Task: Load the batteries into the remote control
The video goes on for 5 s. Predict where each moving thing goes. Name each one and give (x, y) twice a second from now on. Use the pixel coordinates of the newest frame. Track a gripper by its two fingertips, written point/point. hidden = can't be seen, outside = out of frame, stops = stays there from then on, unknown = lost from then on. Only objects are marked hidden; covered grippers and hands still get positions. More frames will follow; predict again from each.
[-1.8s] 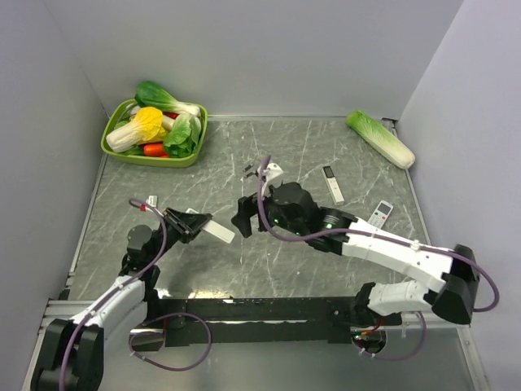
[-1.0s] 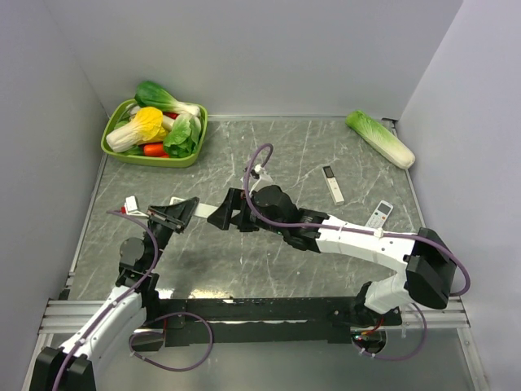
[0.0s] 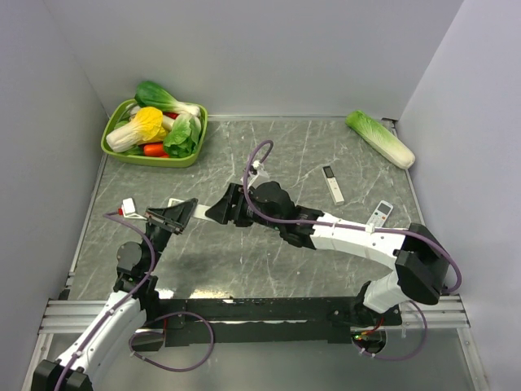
white remote control with green battery bay: (195, 210) (195, 211) (195, 213) (195, 215) (197, 216) (203, 218) (205, 217) (206, 216) (207, 216) (205, 215) (210, 215)
small white battery cover: hidden hidden hidden (213, 218) (216, 220) (220, 224) (222, 224) (222, 225) (223, 226) hidden hidden
robot's left gripper: (195, 200)/(195, 198) (196, 200)/(196, 199) (193, 200)/(194, 199) (191, 204)/(190, 202) (193, 207)/(193, 205) (201, 211)/(202, 208) (204, 209)/(205, 207) (205, 208)/(206, 206) (206, 208)/(207, 206) (202, 207)/(204, 204) (207, 210)/(208, 207)
robot's right gripper: (207, 212)/(222, 214) (207, 211)/(218, 213) (206, 211)/(216, 213) (224, 217)/(229, 218) (241, 225)/(247, 221) (237, 225)/(245, 208) (230, 233)/(236, 215) (228, 234)/(232, 220) (230, 234)/(233, 224) (239, 243)/(239, 243) (238, 244)/(242, 231)

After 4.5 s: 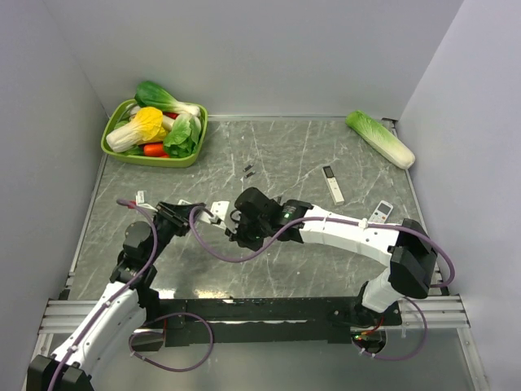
white remote control with green battery bay: (205, 214) (210, 215) (214, 215) (217, 217) (218, 218) (218, 218) (217, 220) (216, 221) (215, 221) (209, 227) (203, 232)
robot's left gripper: (202, 206)/(203, 204) (208, 211)/(210, 209) (216, 209)/(218, 207) (220, 211)/(222, 208) (221, 211)/(223, 209) (221, 212)/(223, 210) (220, 214)/(222, 211) (215, 214)/(217, 211) (216, 214)/(217, 212) (203, 212)/(206, 210) (192, 224)/(195, 220)
robot's right gripper: (240, 245)/(240, 245) (236, 242)/(241, 226) (236, 255)/(230, 224) (233, 258)/(222, 229) (230, 249)/(220, 220) (232, 254)/(220, 227) (231, 255)/(221, 229) (235, 263)/(225, 238) (234, 262)/(227, 234) (237, 239)/(246, 211) (232, 249)/(239, 234)

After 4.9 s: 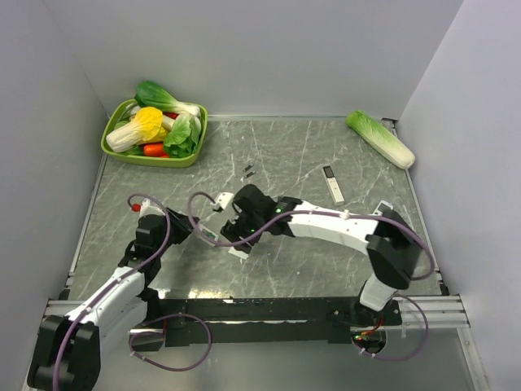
white remote control with green battery bay: (204, 232) (200, 232) (197, 231) (199, 233) (219, 238) (226, 241) (220, 242) stops
small white battery cover: (239, 253) (239, 253) (240, 253) hidden hidden (90, 287) hidden hidden hidden hidden hidden
robot's left gripper: (194, 221)/(197, 218) (186, 225)/(189, 222) (185, 226)/(188, 222) (189, 225)/(192, 222) (213, 224)/(216, 221) (224, 230)/(235, 217) (189, 234)/(206, 215) (142, 243)/(152, 217) (94, 273)/(90, 246) (95, 284)/(91, 262) (93, 285)/(88, 264)
robot's right gripper: (235, 249)/(243, 233) (227, 254)/(233, 239) (229, 256)/(234, 244) (232, 248)/(232, 248) (255, 241)/(255, 241) (258, 233)/(261, 229) (261, 234)/(267, 227) (265, 233)/(272, 223) (262, 239)/(268, 228) stops

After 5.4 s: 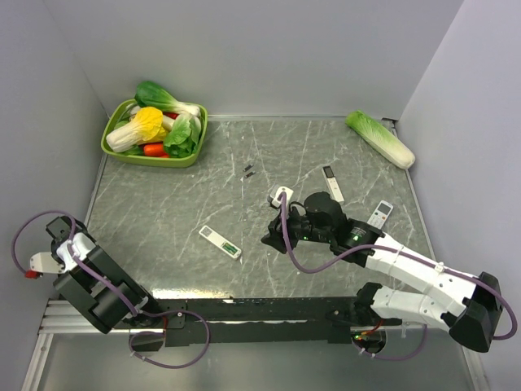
small white battery cover: hidden hidden (166, 225) (226, 222) (244, 241) (244, 241) (246, 240) (247, 240) (247, 242) (247, 242) hidden
robot's left gripper: (93, 280)/(89, 262) (106, 255)/(106, 243) (169, 216)/(176, 205) (240, 213)/(252, 209) (240, 242)/(258, 242) (237, 229)/(250, 233) (246, 229)/(258, 234) (260, 237)/(265, 240) (230, 218)/(249, 217) (159, 196)/(183, 183) (130, 203)/(157, 186)
robot's right gripper: (261, 240)/(267, 228) (262, 239)/(268, 226) (262, 238)/(268, 226) (265, 233)/(273, 221) (281, 222)/(292, 212) (288, 227)/(299, 218) (291, 227)/(302, 219) (292, 227)/(304, 219) (281, 236)/(296, 222) (257, 241)/(262, 224) (259, 244)/(260, 227)

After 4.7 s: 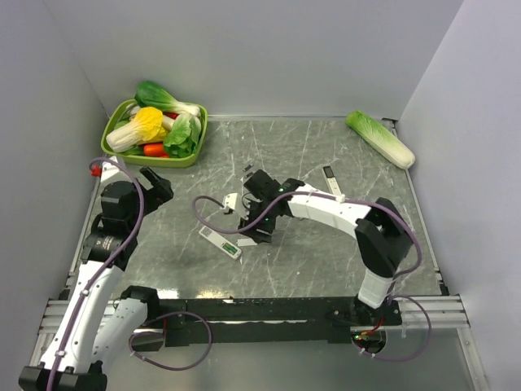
small white battery cover: (247, 242) hidden hidden hidden (254, 238) (254, 221) (251, 216) (250, 215) (250, 215) (253, 219) (258, 228)
robot's left gripper: (142, 196)/(168, 182) (129, 203)/(156, 186) (129, 204)/(156, 187) (136, 204)/(162, 188) (166, 216)/(187, 200) (203, 220)/(219, 208) (234, 219)/(245, 211) (244, 212)/(246, 210) (243, 208)/(243, 208) (249, 219)/(249, 220) (251, 225)/(251, 226)
robot's right gripper: (257, 242)/(259, 224) (259, 249)/(259, 232) (256, 248)/(256, 233) (256, 243)/(256, 237) (265, 240)/(266, 235) (265, 230)/(268, 225) (257, 221)/(259, 216) (255, 220)/(257, 215) (254, 226)/(262, 210) (265, 231)/(265, 215) (267, 239)/(262, 225)

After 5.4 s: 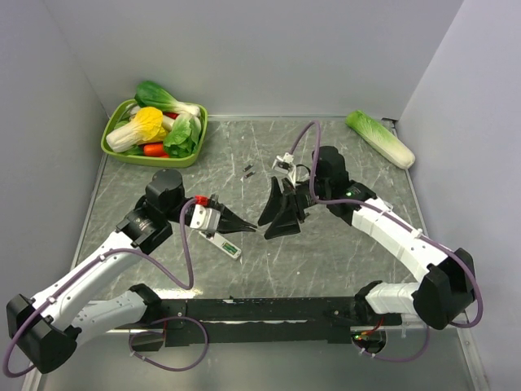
small white battery cover: (260, 231) (261, 237) (260, 239) (256, 236) (254, 234) (253, 234) (253, 223) (253, 188) (250, 158) hidden hidden
robot's left gripper: (255, 229)/(255, 230) (256, 235)/(256, 236) (256, 237)/(255, 237) (253, 234)/(253, 235) (253, 232)/(253, 233) (253, 231)/(252, 235) (247, 204)/(246, 244) (193, 170)/(220, 193) (184, 186)/(212, 185) (184, 224)/(206, 213) (194, 225)/(215, 215)
robot's right gripper: (264, 236)/(258, 224) (261, 234)/(254, 225) (256, 234)/(249, 231) (259, 235)/(252, 232) (260, 238)/(254, 235) (260, 238)/(256, 236) (263, 230)/(259, 227) (253, 183)/(252, 179) (255, 190)/(259, 184) (259, 238)/(262, 232) (244, 252)/(247, 245)

